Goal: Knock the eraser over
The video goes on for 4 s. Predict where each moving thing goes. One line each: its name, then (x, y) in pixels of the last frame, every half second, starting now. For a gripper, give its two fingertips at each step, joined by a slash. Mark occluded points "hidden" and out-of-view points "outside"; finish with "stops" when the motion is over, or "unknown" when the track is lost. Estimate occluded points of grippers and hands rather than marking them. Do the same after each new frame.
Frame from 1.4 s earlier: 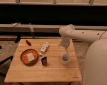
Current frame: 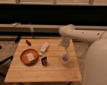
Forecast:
robot's right gripper: (67, 55)/(58, 48) (67, 55)/(58, 48) (67, 55)/(58, 48) (62, 54)/(51, 49) (56, 55)/(45, 50) (53, 56)/(42, 51) (49, 55)/(39, 52) (46, 55)/(36, 52) (44, 57)/(33, 53)

